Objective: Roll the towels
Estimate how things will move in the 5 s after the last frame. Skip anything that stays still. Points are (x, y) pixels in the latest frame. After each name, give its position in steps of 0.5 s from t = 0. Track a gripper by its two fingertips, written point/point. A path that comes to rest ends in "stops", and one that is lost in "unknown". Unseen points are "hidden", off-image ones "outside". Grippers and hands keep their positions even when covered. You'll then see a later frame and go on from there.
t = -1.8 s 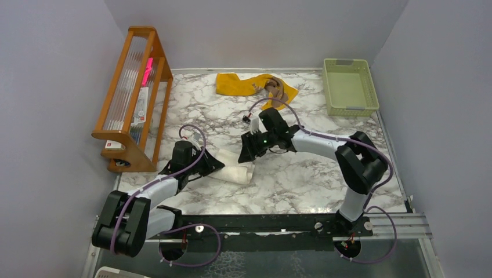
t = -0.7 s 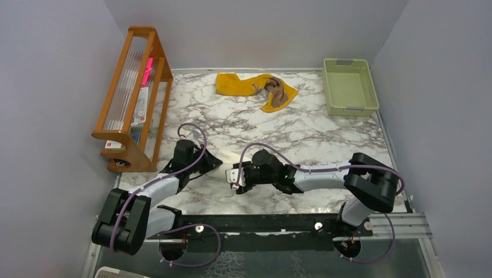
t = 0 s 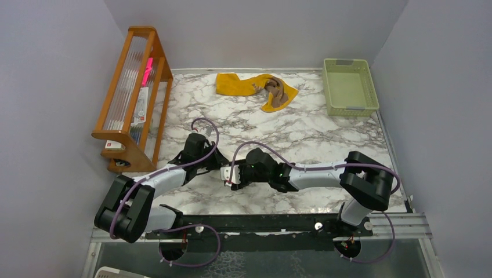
white towel: (234, 167) (235, 167) (236, 167) (240, 163) (240, 163) (240, 163) (241, 162) (241, 160) (241, 158) (236, 161) (234, 163)
robot's left gripper: (228, 161)/(229, 161) (227, 157)/(227, 157) (220, 133)/(223, 132) (227, 153)/(230, 152) (235, 159)/(238, 158) (236, 158)/(238, 158) (236, 155)/(239, 154) (237, 153)/(240, 152) (234, 131)/(239, 131) (223, 146)/(228, 144) (218, 155)/(229, 150)
robot's right gripper: (229, 179)/(228, 167) (232, 180)/(232, 178) (240, 171)/(240, 170) (243, 163)/(243, 163) (243, 162)/(245, 160) (231, 170)/(232, 157) (238, 175)/(240, 164) (244, 163)/(244, 161) (243, 162)/(244, 161) (241, 152)/(242, 152) (236, 155)/(236, 155)

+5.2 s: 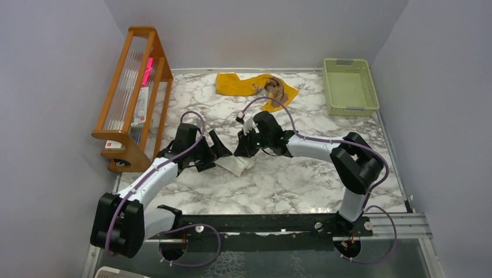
white towel: (234, 164) (234, 164) (232, 154) (230, 145) (238, 132) (245, 127) (252, 132) (250, 130) (243, 123) (248, 117) (299, 82)
robot's left gripper: (216, 164)/(232, 153) (220, 161)/(232, 146) (221, 156)/(228, 145) (221, 139)/(227, 135) (235, 116)/(241, 118) (249, 114)/(251, 121) (257, 119)/(257, 127) (255, 112)/(256, 119) (245, 103)/(251, 109) (226, 92)/(241, 100) (190, 69)/(207, 67)
robot's right gripper: (235, 154)/(235, 153) (234, 157)/(234, 156) (233, 159)/(233, 158) (235, 155)/(245, 138) (261, 137)/(265, 121) (268, 146)/(264, 129) (262, 148)/(256, 128) (254, 155)/(246, 134) (238, 136)/(237, 126) (235, 126)/(236, 124) (297, 82)/(299, 83)

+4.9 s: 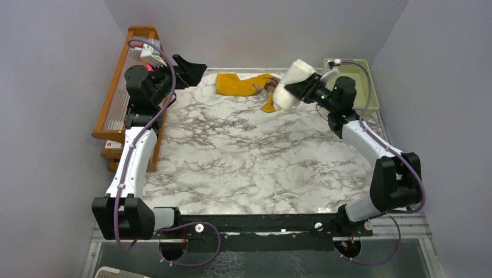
white towel: (293, 84) (340, 69) (345, 70) (344, 76) stops
yellow bear towel: (258, 89) (258, 89) (258, 89) (258, 89) (258, 89) (254, 98) (244, 119) (232, 147) (233, 150) (247, 139) (254, 152)
robot's left gripper: (188, 67)/(205, 65) (197, 88)/(212, 83) (200, 99)/(215, 92) (211, 106)/(227, 100) (254, 104)/(272, 102) (268, 103)/(268, 103) (248, 129)/(249, 129) (212, 184)/(212, 184) (211, 178)/(212, 178) (200, 137)/(200, 137) (196, 137)/(197, 137)
robot's right gripper: (286, 87)/(289, 88) (337, 69)/(337, 73) (343, 68)/(343, 73) (341, 66)/(342, 84) (349, 53)/(350, 75) (333, 94)/(340, 112) (295, 114)/(311, 124) (232, 111)/(250, 107) (237, 116)/(240, 114) (293, 132)/(295, 132) (283, 130)/(299, 131)

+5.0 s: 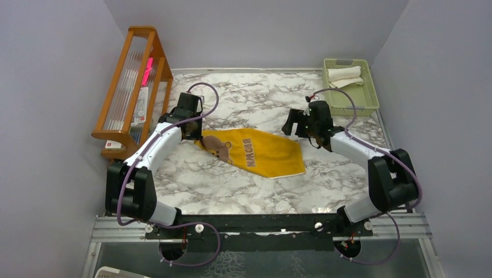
yellow bear towel: (254, 152) (254, 152) (247, 105) (239, 110) (254, 142) (278, 153) (278, 153) (278, 153) (275, 152) (259, 149) (257, 149)
robot's left gripper: (197, 137)/(197, 137) (193, 138)/(194, 138) (181, 87)/(182, 87) (153, 85)/(160, 84) (177, 85)/(182, 85) (207, 157)/(216, 156) (232, 142)/(244, 141) (236, 135)/(246, 134) (243, 133)/(243, 133) (218, 135)/(218, 135) (217, 136)/(218, 136)
robot's right gripper: (283, 129)/(300, 131) (287, 140)/(290, 140) (287, 97)/(288, 97) (312, 98)/(313, 98) (298, 99)/(299, 99) (303, 146)/(304, 146) (302, 142)/(303, 142) (302, 142)/(303, 142) (302, 142)/(306, 142) (295, 137)/(308, 137) (269, 143)/(279, 138)

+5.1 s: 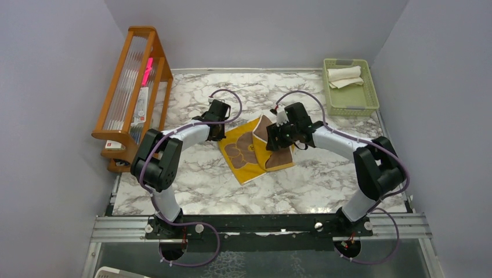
yellow bear towel: (257, 149) (257, 149) (255, 150) (244, 146) (233, 143) (241, 159) (246, 139) (252, 115) (252, 118) (253, 124) (252, 125)
robot's left gripper: (217, 136)/(217, 136) (217, 136)/(217, 136) (214, 136)/(214, 136) (172, 75)/(172, 75) (140, 100)/(140, 100) (184, 126)/(184, 126) (194, 114)/(194, 114) (194, 93)/(195, 93) (194, 99)/(194, 99) (193, 114)/(193, 114) (191, 103)/(191, 103)
robot's right gripper: (267, 148)/(276, 143) (265, 151)/(274, 145) (271, 147)/(272, 146) (294, 89)/(295, 88) (321, 108)/(323, 107) (296, 129)/(297, 129) (296, 117)/(297, 117) (304, 96)/(305, 96) (305, 104)/(306, 105) (307, 122)/(308, 122) (310, 113)/(311, 113)

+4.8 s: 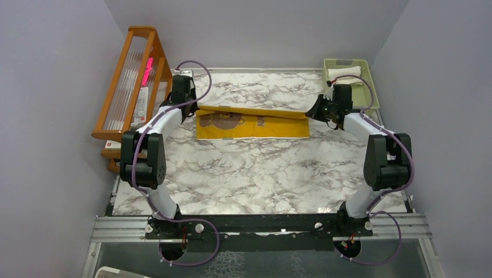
yellow bear towel: (252, 124) (253, 127) (254, 127) (255, 128) (255, 128) (253, 128) (252, 127) (252, 127) (240, 128) (235, 127) (244, 127)
robot's left gripper: (191, 105)/(191, 105) (192, 115)/(192, 115) (182, 122)/(191, 120) (206, 106)/(208, 106) (210, 126)/(211, 126) (194, 123)/(202, 119) (188, 131)/(197, 127) (201, 132)/(201, 132) (174, 122)/(174, 122) (220, 116)/(220, 116) (252, 114)/(252, 114)
robot's right gripper: (309, 114)/(310, 115) (310, 120)/(311, 120) (316, 125)/(326, 129) (302, 105)/(311, 107) (292, 126)/(299, 129) (302, 121)/(310, 125) (303, 111)/(312, 114) (302, 116)/(310, 119) stops

